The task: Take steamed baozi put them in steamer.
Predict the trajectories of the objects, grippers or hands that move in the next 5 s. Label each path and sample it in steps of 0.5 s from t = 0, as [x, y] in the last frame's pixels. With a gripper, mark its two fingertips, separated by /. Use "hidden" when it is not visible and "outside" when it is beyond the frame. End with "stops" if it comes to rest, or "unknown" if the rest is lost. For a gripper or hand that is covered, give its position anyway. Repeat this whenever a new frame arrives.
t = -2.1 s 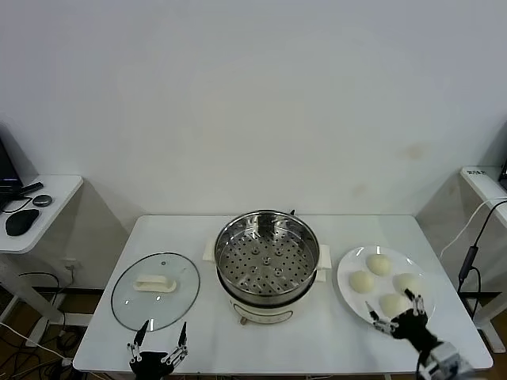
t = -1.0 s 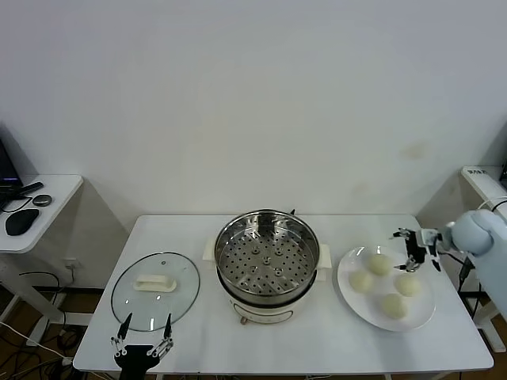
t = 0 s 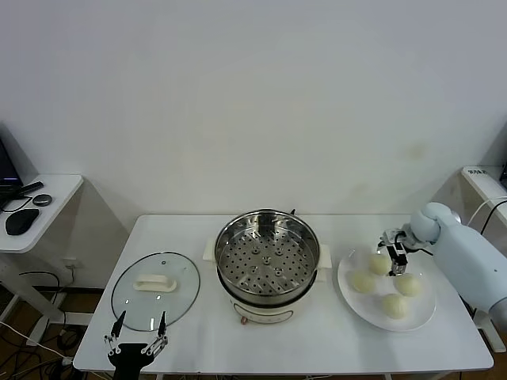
white baozi: [379, 264] [379, 264] [380, 259] [333, 241] [282, 222] [264, 229] [265, 235] stops
robot's left gripper: [124, 312]/[163, 312] [124, 312]/[163, 313] [123, 311]/[162, 312] [125, 304]/[163, 305] [122, 294]/[161, 295] [116, 292]/[156, 292] [113, 292]/[153, 292] [113, 292]/[153, 292] [116, 284]/[157, 285] [118, 282]/[158, 284] [117, 286]/[156, 288]
robot's right gripper: [377, 251]/[386, 276] [377, 256]/[383, 276] [379, 254]/[383, 268] [352, 202]/[358, 217] [273, 205]/[286, 218] [254, 231]/[270, 237] [256, 234]/[276, 237] [253, 223]/[281, 231] [313, 206]/[333, 231] [364, 241]/[376, 270] [371, 261]/[381, 288]

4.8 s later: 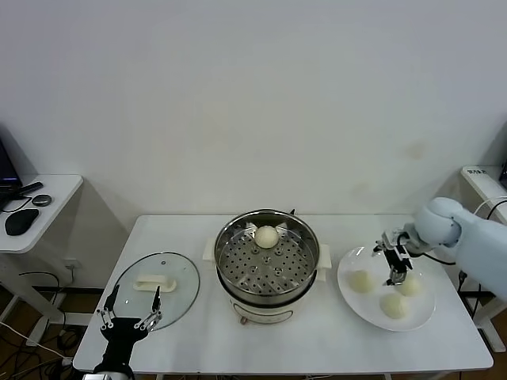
white baozi: [362, 281] [362, 281] [362, 281] [357, 269] [347, 240] [313, 223] [253, 237] [237, 250] stops
robot's left gripper: [118, 285]/[157, 287] [116, 288]/[156, 289] [115, 288]/[154, 289] [116, 288]/[155, 289] [120, 284]/[159, 285] [120, 279]/[159, 281] [114, 278]/[153, 280] [108, 278]/[148, 278] [109, 276]/[149, 277] [118, 275]/[157, 277] [117, 278]/[156, 281]
robot's right gripper: [372, 257]/[382, 285] [364, 266]/[373, 293] [355, 267]/[362, 292] [358, 271]/[362, 287] [363, 242]/[368, 258] [302, 214]/[306, 232] [249, 231]/[251, 249] [233, 243]/[235, 260] [235, 235]/[238, 263] [303, 226]/[312, 256] [382, 265]/[394, 296]

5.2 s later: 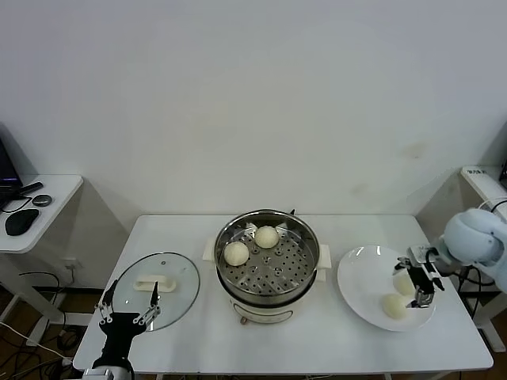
white baozi: [394, 306] [394, 306] [394, 305] [386, 298] [347, 271] [308, 244] [278, 256] [266, 270] [263, 279] stops
robot's left gripper: [116, 280]/[155, 282] [111, 283]/[151, 285] [109, 284]/[149, 286] [109, 283]/[149, 285] [112, 281]/[152, 283] [110, 277]/[151, 279] [105, 278]/[145, 279] [97, 280]/[139, 280] [99, 280]/[141, 280] [99, 273]/[141, 274] [111, 269]/[151, 272]
robot's right gripper: [394, 275]/[406, 306] [396, 288]/[406, 318] [390, 291]/[397, 320] [388, 292]/[392, 311] [377, 248]/[382, 267] [301, 224]/[314, 244] [265, 252]/[285, 265] [251, 273]/[273, 278] [247, 280]/[276, 285] [262, 247]/[292, 259] [343, 225]/[361, 253]

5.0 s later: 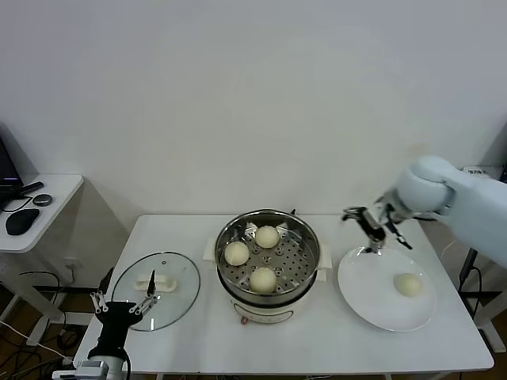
white baozi: [408, 284] [408, 284] [408, 284] [408, 282] [407, 272] [378, 237] [312, 225] [290, 247] [292, 258] stops
robot's right gripper: [343, 225]/[361, 253] [397, 247]/[406, 275] [408, 265]/[416, 293] [404, 272]/[409, 296] [403, 272]/[406, 288] [376, 227]/[379, 243] [298, 214]/[301, 233] [289, 242]/[291, 260] [291, 249]/[294, 271] [289, 234]/[290, 265] [297, 191]/[282, 222]

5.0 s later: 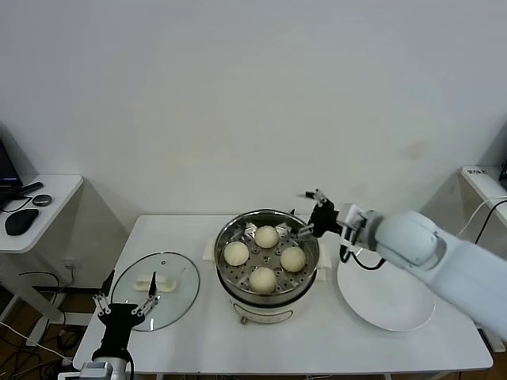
glass lid with cream handle: [155, 291] [155, 291] [155, 291] [155, 291] [155, 291] [155, 291] [155, 290] [151, 288] [139, 276] [154, 247] [223, 245]
robot's left gripper: [113, 271]/[153, 273] [117, 276]/[156, 278] [120, 277]/[154, 288] [143, 281]/[154, 300] [151, 272]/[154, 290] [150, 260]/[151, 278] [151, 258]/[152, 272] [151, 262]/[152, 266] [131, 249]/[132, 251] [140, 211]/[142, 214] [216, 212]/[216, 215]
robot's right gripper: [297, 191]/[282, 222] [348, 194]/[316, 212] [442, 276]/[403, 277] [464, 294]/[423, 290] [465, 302]/[423, 298] [464, 305]/[422, 300] [460, 305]/[419, 301] [454, 303]/[413, 300] [441, 298]/[402, 298] [424, 297]/[386, 299] [414, 298]/[378, 300]

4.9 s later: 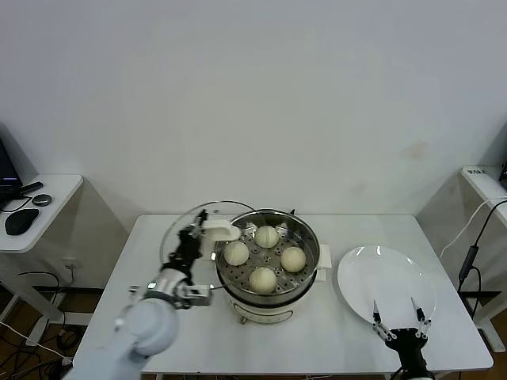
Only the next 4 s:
glass lid with cream handle: [214, 245] [253, 246] [267, 250] stops
robot's left gripper: [203, 211]/[204, 213] [248, 212]/[248, 215] [263, 215]/[263, 218] [262, 218]/[262, 221] [263, 219]/[264, 223] [258, 218]/[264, 237] [222, 239]/[255, 260] [165, 298]/[203, 301] [137, 328]/[175, 326]
robot's right gripper: [416, 298]/[380, 300] [411, 299]/[375, 302] [412, 299]/[376, 302] [411, 299]/[375, 302] [411, 299]/[375, 302] [408, 299]/[372, 303] [402, 298]/[367, 302] [392, 304]/[358, 309] [389, 307]/[355, 313]

